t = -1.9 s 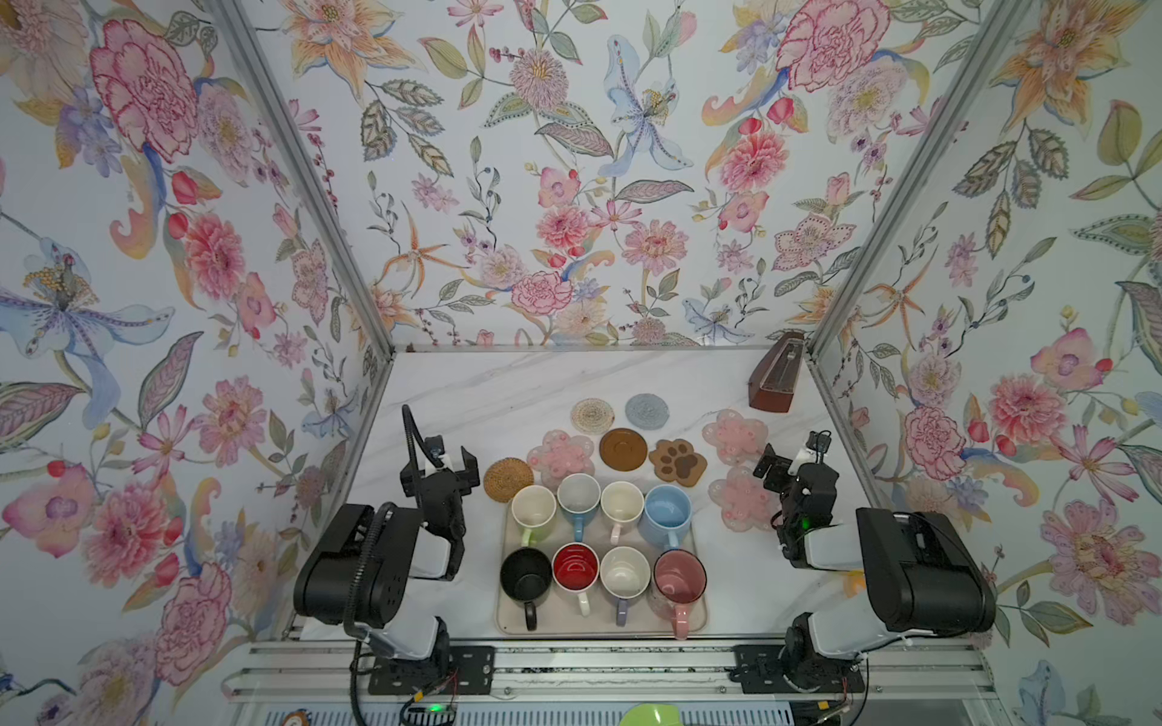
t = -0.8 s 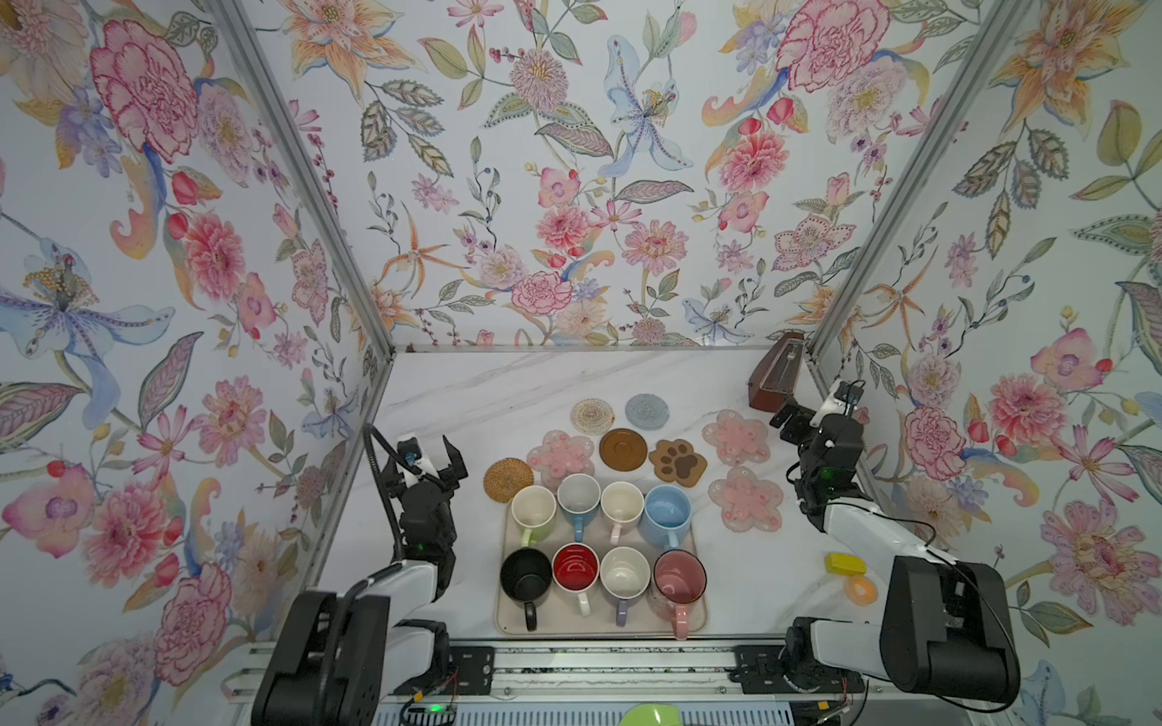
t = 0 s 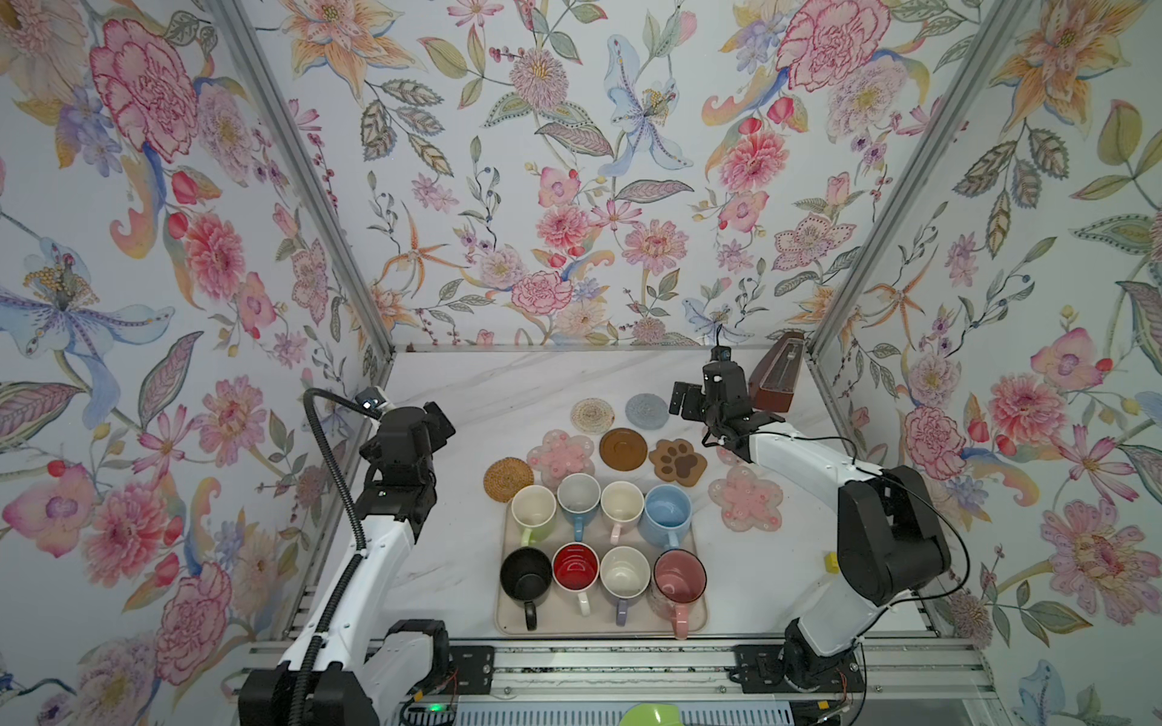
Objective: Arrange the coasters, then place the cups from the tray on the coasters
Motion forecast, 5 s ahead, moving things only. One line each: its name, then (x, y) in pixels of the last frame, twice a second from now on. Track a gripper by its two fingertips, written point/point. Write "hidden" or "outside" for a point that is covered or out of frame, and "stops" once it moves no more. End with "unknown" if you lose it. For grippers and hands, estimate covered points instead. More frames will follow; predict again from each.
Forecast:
left gripper: (394, 408)/(432, 403) (407, 437)/(441, 434) (410, 439)/(445, 437) (410, 439)/(445, 437) (410, 439)/(445, 437) (410, 439)/(445, 436) (409, 440)/(444, 437) (410, 441)/(444, 438) (412, 441)/(445, 439) (467, 437)/(497, 436) (523, 433)/(549, 433)
right gripper: (675, 390)/(706, 396) (648, 403)/(672, 405) (637, 417)/(663, 425) (635, 410)/(660, 418) (634, 403)/(657, 412) (603, 414)/(632, 419) (580, 428)/(611, 431) (581, 416)/(612, 420) (588, 388)/(617, 394) (634, 383)/(659, 394) (679, 379)/(701, 394)

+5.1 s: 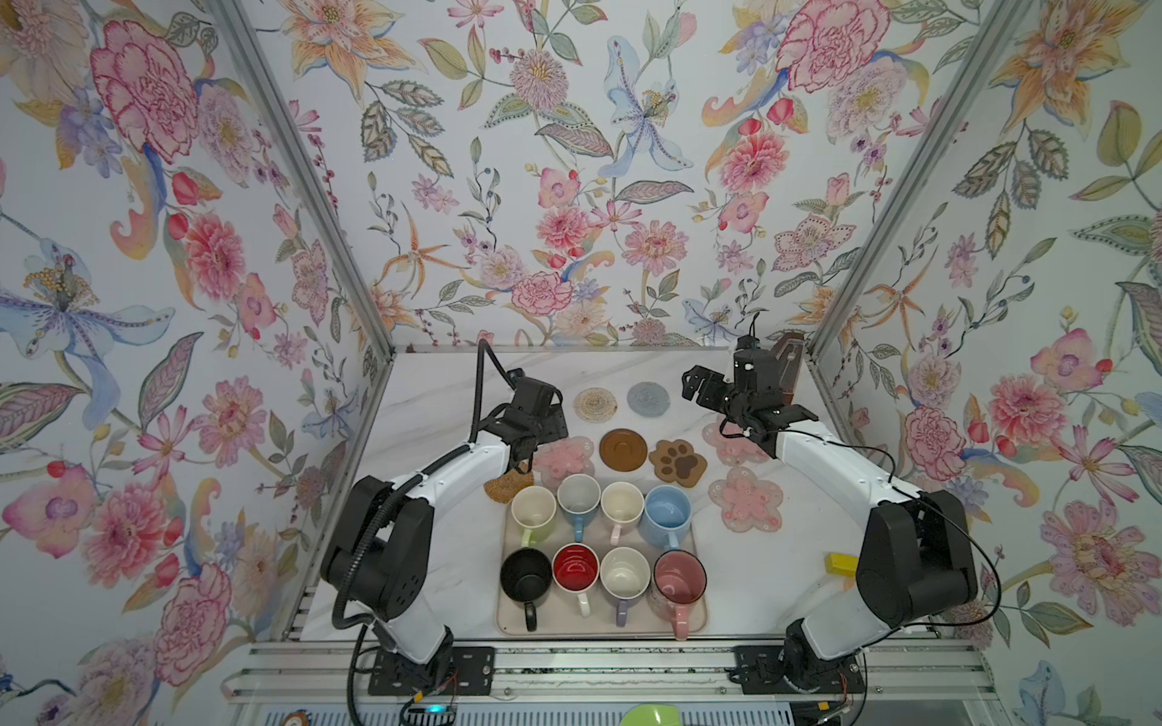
left gripper: (534, 432)/(559, 432) (542, 442)/(566, 441) (550, 452)/(573, 450) (547, 448)/(568, 446) (541, 443)/(563, 440) (545, 449)/(569, 445) (549, 454)/(576, 450) (550, 452)/(577, 447) (546, 437)/(572, 432) (540, 438)/(567, 433) (543, 458)/(574, 453)
right gripper: (688, 378)/(710, 394) (691, 377)/(713, 393) (694, 376)/(716, 392) (697, 376)/(719, 392) (700, 376)/(721, 393) (701, 378)/(722, 395) (702, 380)/(724, 396) (705, 381)/(726, 397) stops

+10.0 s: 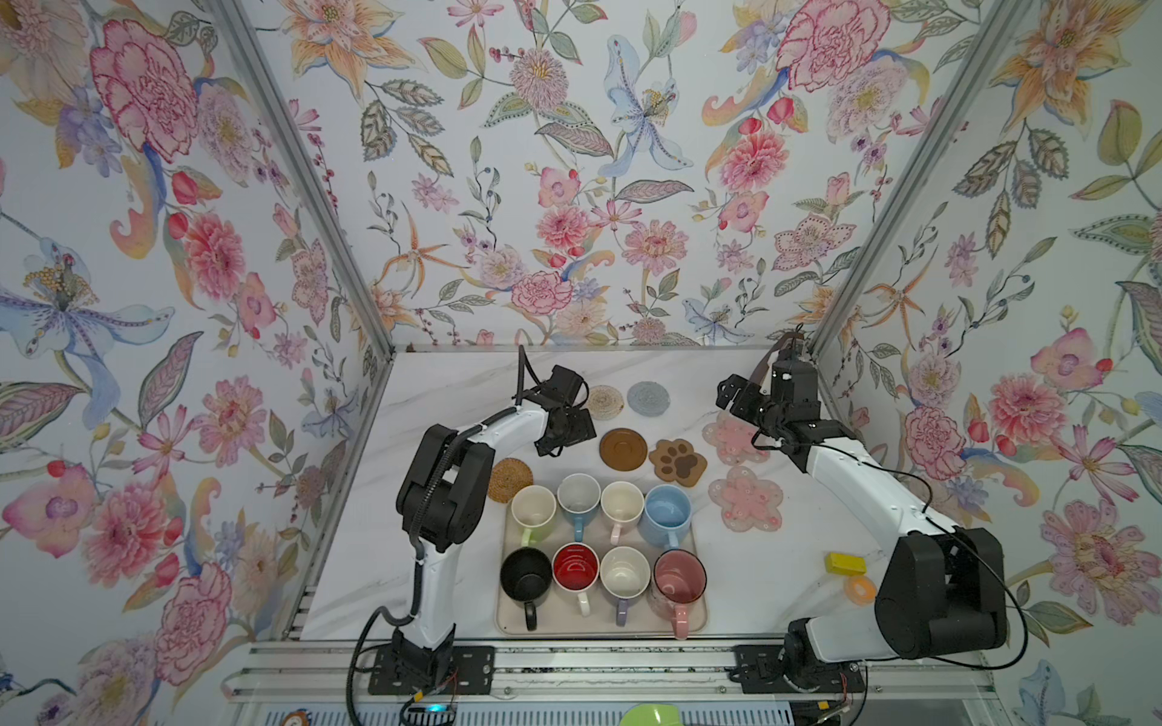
left gripper: (556, 450)/(588, 437) (557, 452)/(590, 439) (557, 450)/(590, 437) (556, 446)/(590, 432) (539, 434)/(572, 416) (548, 446)/(580, 429) (559, 457)/(589, 447) (564, 460)/(596, 453) (572, 454)/(603, 446) (566, 445)/(597, 436) (562, 439)/(593, 428)

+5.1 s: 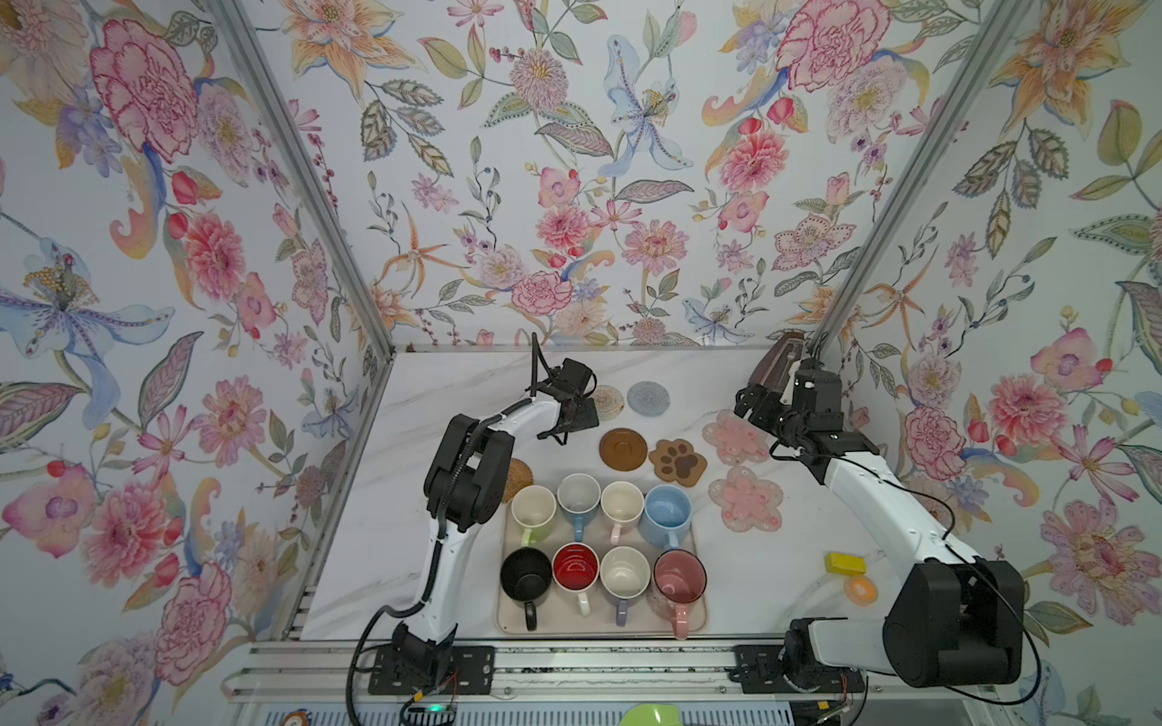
pink flower coaster: (735, 436) (735, 436) (735, 436) (735, 436) (733, 434) (724, 428) (720, 425) (719, 425) (714, 415) stops
left gripper: (561, 437)/(592, 427) (534, 383)/(557, 372) (503, 430)/(527, 419) (492, 421)/(516, 410) (484, 421)/(508, 410) stops
right gripper: (739, 396)/(761, 416) (723, 407)/(743, 425) (732, 417)/(752, 436) (742, 436)/(765, 454) (730, 444)/(756, 462) (715, 433)/(743, 455) (715, 437)/(743, 458) (699, 433)/(728, 453) (686, 423)/(715, 442) (688, 418)/(717, 437) (700, 417)/(728, 435)

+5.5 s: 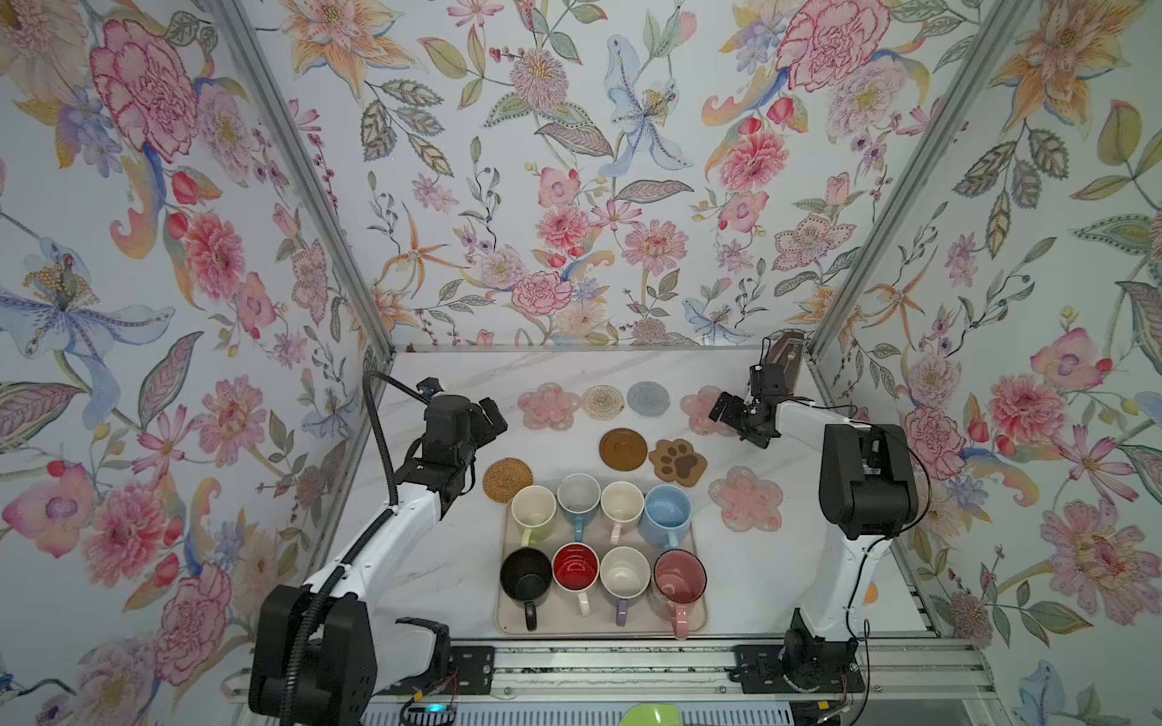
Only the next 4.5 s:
right gripper: (712, 416)/(739, 434) (702, 407)/(729, 426) (692, 399)/(719, 417) (699, 410)/(728, 428) (681, 419)/(710, 437) (670, 414)/(699, 432) (664, 394)/(692, 412) (680, 413)/(704, 432) (679, 448)/(705, 468) (670, 460)/(699, 481)

